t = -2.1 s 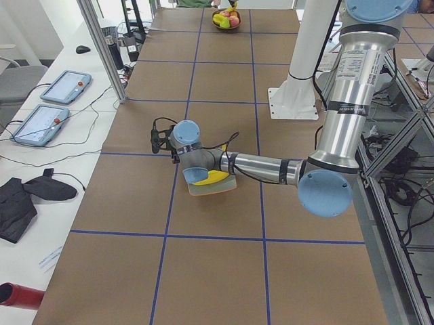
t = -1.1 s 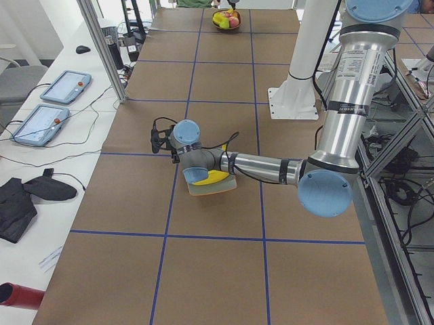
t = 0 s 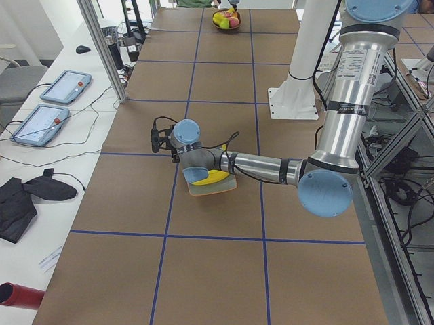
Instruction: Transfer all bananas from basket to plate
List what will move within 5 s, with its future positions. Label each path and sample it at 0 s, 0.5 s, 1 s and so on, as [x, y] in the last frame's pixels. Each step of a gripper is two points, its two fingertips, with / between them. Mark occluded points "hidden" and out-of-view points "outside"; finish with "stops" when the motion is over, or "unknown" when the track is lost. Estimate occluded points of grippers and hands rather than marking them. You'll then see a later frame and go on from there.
yellow banana: [228, 12] [228, 12] [228, 12] [228, 12] [225, 10] [219, 6] [214, 3] [204, 3] [189, 8] [182, 20] [186, 36]
robot's left gripper: [173, 156]/[172, 136] [173, 156]/[172, 136] [173, 156]/[172, 136] [173, 156]/[172, 137] [173, 157]/[172, 137] [173, 157]/[172, 138] [174, 158]/[172, 138] [174, 160]/[173, 140] [173, 158]/[171, 139] [164, 152]/[163, 133] [164, 122]/[161, 104]
robot's right gripper: [237, 10]/[233, 4] [235, 10]/[232, 5] [235, 10]/[232, 6] [235, 10]/[233, 7] [234, 10]/[233, 7] [232, 9]/[231, 7] [229, 3]/[228, 1] outside outside [192, 19]/[191, 17] [196, 35]/[195, 33]

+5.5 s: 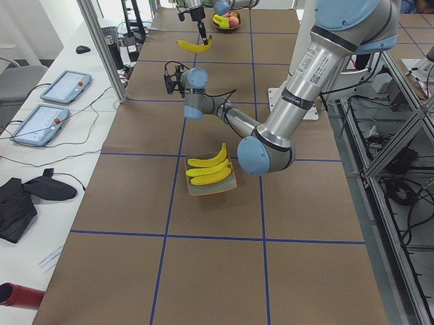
yellow banana: [195, 47] [203, 54] [210, 60] [210, 61] [210, 62] [210, 62] [210, 62] [208, 63] [207, 63] [204, 72] [201, 81]
robot's left gripper: [180, 92]/[176, 75] [188, 79]/[185, 61] [195, 76]/[192, 59] [202, 74]/[199, 57] [202, 72]/[199, 55] [203, 72]/[201, 56] [205, 70]/[203, 60] [205, 70]/[204, 62] [205, 70]/[204, 63] [206, 74]/[205, 66] [205, 83]/[204, 75]
robot's right gripper: [206, 44]/[206, 43] [213, 52]/[213, 51] [218, 58]/[218, 57] [219, 59]/[219, 58] [220, 59]/[219, 58] [220, 59]/[219, 58] [220, 59]/[220, 58] [220, 59]/[219, 58] [219, 58]/[218, 55] [213, 52]/[214, 50] [209, 43]/[210, 43]

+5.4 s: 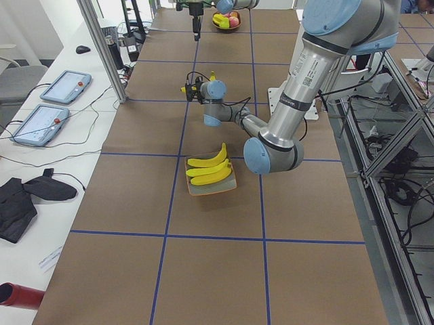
yellow banana: [199, 87] [190, 106] [182, 125] [191, 150] [197, 162] [202, 167] [207, 173] [210, 176] [212, 179] stops
robot's left gripper: [198, 94]/[197, 86] [180, 110]/[179, 102] [176, 135]/[175, 126] [187, 163]/[185, 154] [192, 175]/[189, 166] [197, 180]/[195, 171] [205, 179]/[203, 170] [207, 179]/[206, 171] [209, 182]/[207, 173] [211, 188]/[206, 169] [208, 183]/[203, 164]
robot's right gripper: [197, 41]/[199, 38] [188, 40]/[190, 35] stops

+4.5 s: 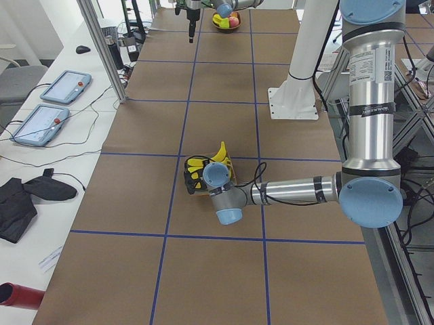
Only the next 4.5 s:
robot's left gripper: [211, 188]/[206, 169] [207, 183]/[203, 163] [183, 180]/[180, 160] [156, 186]/[156, 164] [141, 201]/[146, 179] [145, 219]/[153, 197] [150, 228]/[160, 206] [159, 229]/[168, 207] stops
robot's right gripper: [191, 42]/[192, 36] [188, 40]/[190, 33] [182, 29]/[183, 21] [189, 13]/[188, 5] [203, 7]/[203, 0] [209, 5]/outside [213, 6]/[214, 0] [215, 3]/outside stops

